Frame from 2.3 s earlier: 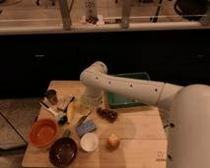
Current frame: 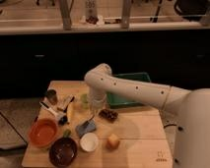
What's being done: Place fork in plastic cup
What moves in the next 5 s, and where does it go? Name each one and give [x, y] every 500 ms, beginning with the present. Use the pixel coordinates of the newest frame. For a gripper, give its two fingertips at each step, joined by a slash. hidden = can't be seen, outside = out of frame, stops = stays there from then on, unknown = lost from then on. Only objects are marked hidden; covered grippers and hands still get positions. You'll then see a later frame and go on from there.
metal fork: [90, 121] [90, 121] [90, 119] [87, 116] [85, 110] [84, 105] [83, 102] [83, 100] [83, 99] stops
robot's right gripper: [95, 117]/[92, 115] [95, 118]/[92, 116] [94, 116]/[93, 115] [92, 112]/[91, 111] [90, 106]/[89, 105] [88, 101]/[87, 100] [87, 97]/[86, 97] [87, 95]/[86, 95] stops

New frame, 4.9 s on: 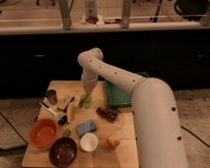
metal fork: [85, 99] [85, 100] [87, 101] [92, 104] [97, 107] stops
robot's right gripper: [88, 96]/[87, 95] [91, 97]/[86, 95] [96, 99]/[80, 92] [97, 99]/[79, 92] stops

